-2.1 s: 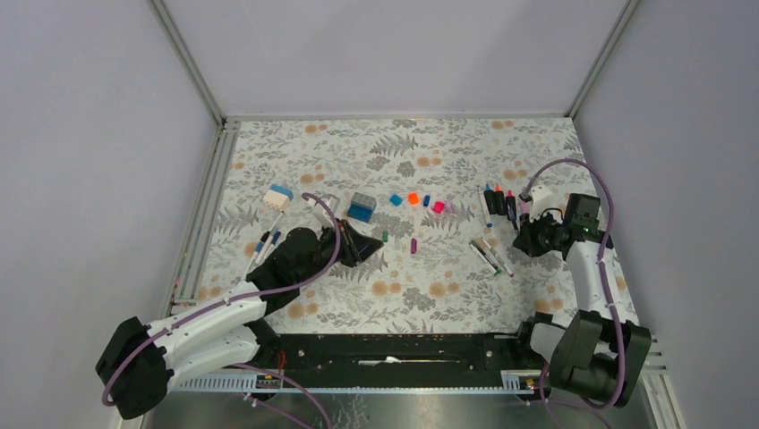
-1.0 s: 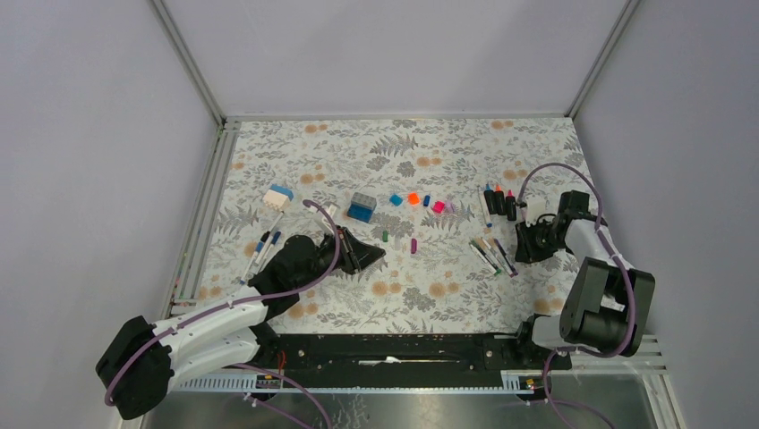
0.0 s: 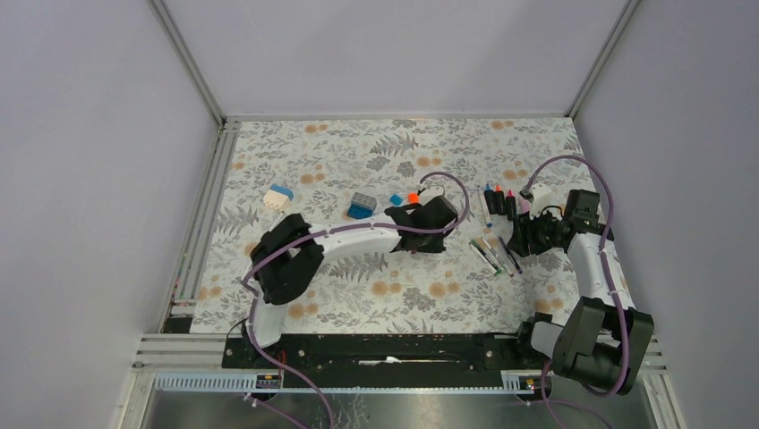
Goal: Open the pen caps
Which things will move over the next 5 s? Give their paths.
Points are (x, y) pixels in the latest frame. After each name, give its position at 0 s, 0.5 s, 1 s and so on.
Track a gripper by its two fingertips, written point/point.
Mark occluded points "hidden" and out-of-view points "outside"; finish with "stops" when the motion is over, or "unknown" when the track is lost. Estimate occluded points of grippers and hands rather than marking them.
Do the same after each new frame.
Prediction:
thin white pen: hidden hidden (276, 275) hidden hidden (276, 275) (277, 275) (281, 270) (287, 266) (303, 272) (344, 265)
small blue pen cap: hidden hidden (291, 284) hidden hidden (291, 284) (290, 284) (292, 282) (301, 276) (317, 283) (351, 279)
robot's left gripper: (435, 246)/(439, 246) (423, 249)/(436, 250) (415, 229)/(432, 230) (320, 243)/(350, 236) (282, 274)/(307, 252) (273, 280)/(291, 258) (273, 277)/(284, 262) (280, 269)/(284, 264) (285, 266)/(286, 264) (304, 272)/(305, 270) (337, 250)/(339, 249)
robot's right gripper: (508, 245)/(521, 239) (505, 244)/(518, 237) (505, 243)/(518, 237) (503, 243)/(516, 236) (502, 242)/(514, 235) (502, 242)/(514, 235) (502, 242)/(514, 235) (502, 242)/(515, 234) (502, 242)/(515, 234) (501, 243)/(513, 234) (494, 243)/(506, 232)

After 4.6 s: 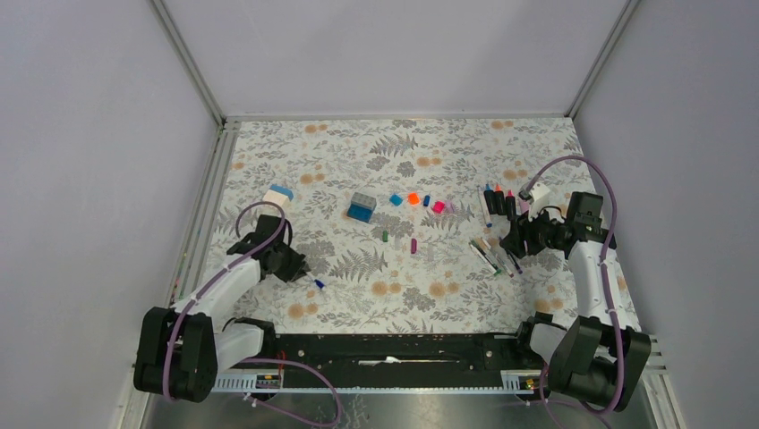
thin white pen: (306, 273) (350, 264) (394, 255) (433, 247) (451, 247) (461, 249) (464, 254) (466, 253) (466, 250) (468, 249) (471, 247)
small blue pen cap: (319, 284) (356, 278) (394, 272) (430, 263) (448, 263) (458, 266) (461, 270) (463, 269) (464, 267) stops
robot's left gripper: (306, 271)/(307, 269) (343, 249)/(344, 248) (392, 245)/(393, 245) (436, 238)/(437, 239) (456, 238)/(457, 239) (464, 240)/(465, 241) (468, 246)/(469, 248) (469, 244)/(469, 245) (468, 241)/(469, 241) (461, 239)/(470, 245) (410, 236)/(430, 246)
robot's right gripper: (500, 243)/(513, 235) (493, 243)/(505, 232) (485, 245)/(494, 233) (473, 239)/(479, 226) (461, 249)/(462, 237) (462, 245)/(462, 235) (462, 238)/(464, 231) (462, 236)/(464, 230) (461, 233)/(462, 231) (464, 231)/(464, 230) (467, 229)/(468, 228)

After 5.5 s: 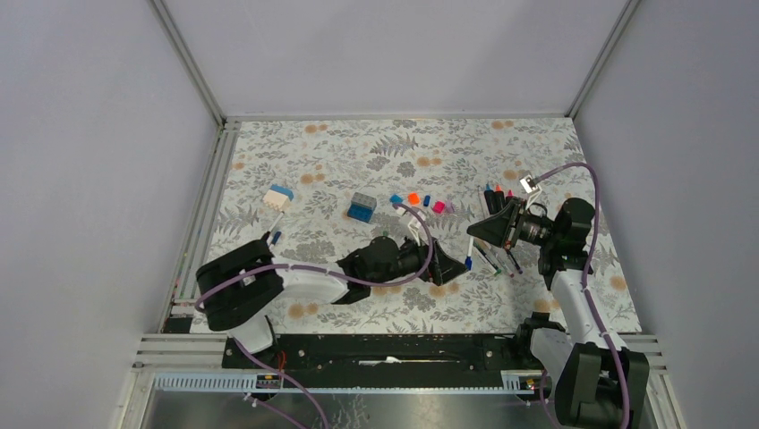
thin white pen: (471, 247) (471, 247) (471, 247) (461, 246) (443, 249) (446, 250) (460, 245) (464, 244) (486, 191) (518, 212) (535, 248)
robot's left gripper: (450, 257)/(466, 266) (470, 260)/(478, 264) (476, 264)/(481, 266) (478, 265)/(479, 266) (445, 273)/(447, 273) (451, 266)/(453, 268) (466, 259)/(468, 260) (472, 260)/(474, 261) (466, 283)/(467, 284) (422, 273)/(424, 275) (389, 256)/(391, 258)
robot's right gripper: (468, 228)/(468, 227) (468, 228)/(468, 227) (467, 228)/(468, 228) (468, 227)/(468, 227) (472, 234)/(482, 211) (458, 250)/(462, 234) (458, 238)/(460, 231) (459, 231)/(459, 231) (482, 174)/(482, 173) (516, 206)/(516, 205) (529, 247)/(529, 246)

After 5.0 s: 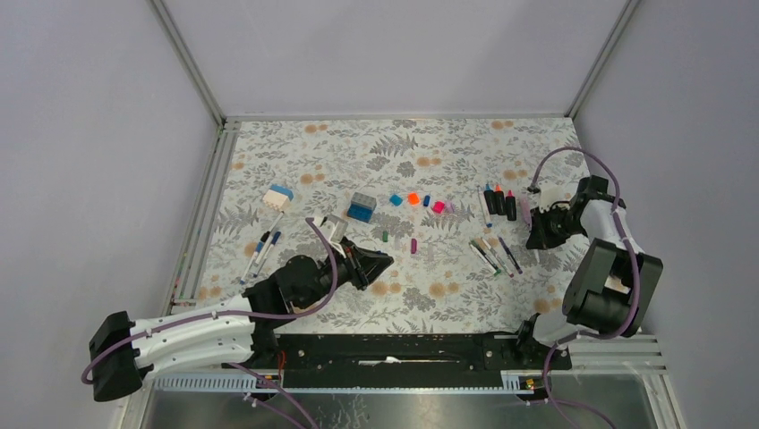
small blue pen cap: hidden (383, 257) hidden hidden hidden hidden (432, 248) stops
robot's left gripper: (389, 256)/(392, 257) (391, 261)/(393, 262) (404, 269)/(407, 270) (436, 252)/(439, 253) (434, 252)/(438, 253) (422, 243)/(439, 247) (387, 215)/(419, 222) (323, 228)/(356, 229) (281, 232)/(315, 227) (255, 216)/(288, 214) (254, 225)/(279, 223)
robot's right gripper: (529, 245)/(529, 245) (524, 249)/(527, 248) (522, 243)/(530, 241) (502, 226)/(512, 223) (505, 220)/(516, 218) (509, 220)/(520, 218) (519, 226)/(532, 225) (505, 230)/(521, 224) stops

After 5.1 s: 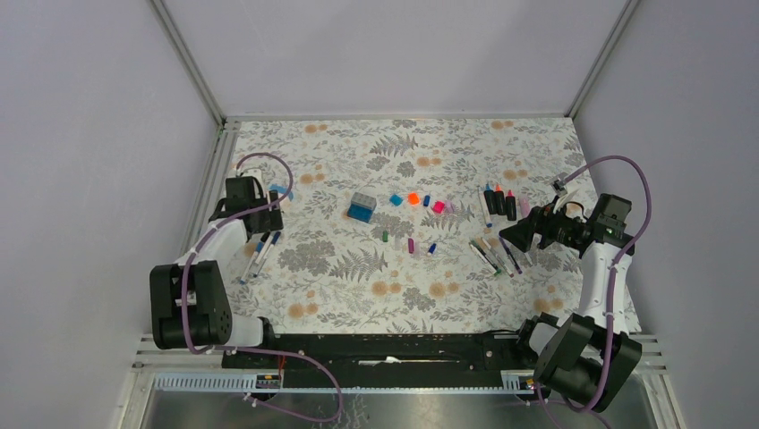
white pen with light blue cap: (253, 262) (253, 262) (253, 262) (253, 262) (256, 264) (264, 266) (276, 267) (283, 265) stops
white pen with dark blue cap: (267, 254) (267, 254) (267, 254) (267, 254) (271, 255) (279, 257) (286, 258) stops
robot's left gripper: (253, 226)/(278, 222) (242, 237)/(265, 228) (239, 240)/(248, 233) (244, 252)/(246, 250) (250, 255)/(250, 254) (259, 260)/(260, 260) (269, 260)/(270, 259) (274, 256)/(275, 255) (265, 249)/(273, 242) (271, 260)/(280, 252) (274, 264)/(283, 257)

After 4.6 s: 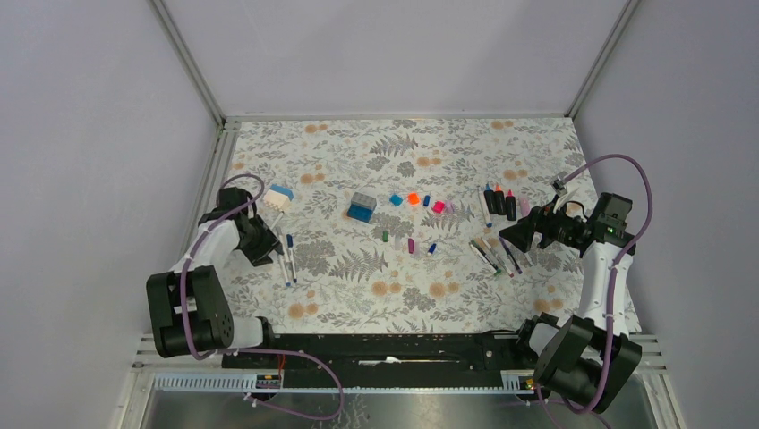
white pen with light blue cap: (283, 265) (283, 265) (282, 266) (278, 267) (276, 267) (277, 260) (318, 232) (392, 232) (440, 228) (451, 229) (452, 231)
robot's left gripper: (272, 260)/(281, 252) (276, 265)/(284, 258) (278, 265)/(283, 260) (274, 272)/(280, 267) (276, 271)/(279, 269) (271, 261)/(273, 259) (318, 228)/(319, 226) (399, 235)/(400, 235) (446, 226)/(448, 226) (452, 227)/(453, 227) (445, 219)/(452, 222)
robot's right gripper: (500, 231)/(517, 221) (500, 231)/(517, 221) (500, 231)/(517, 221) (500, 232)/(517, 222) (500, 231)/(518, 220) (500, 232)/(517, 221) (484, 241)/(496, 223) (456, 253)/(460, 233) (445, 248)/(447, 232) (442, 245)/(443, 237) (442, 245)/(442, 243)

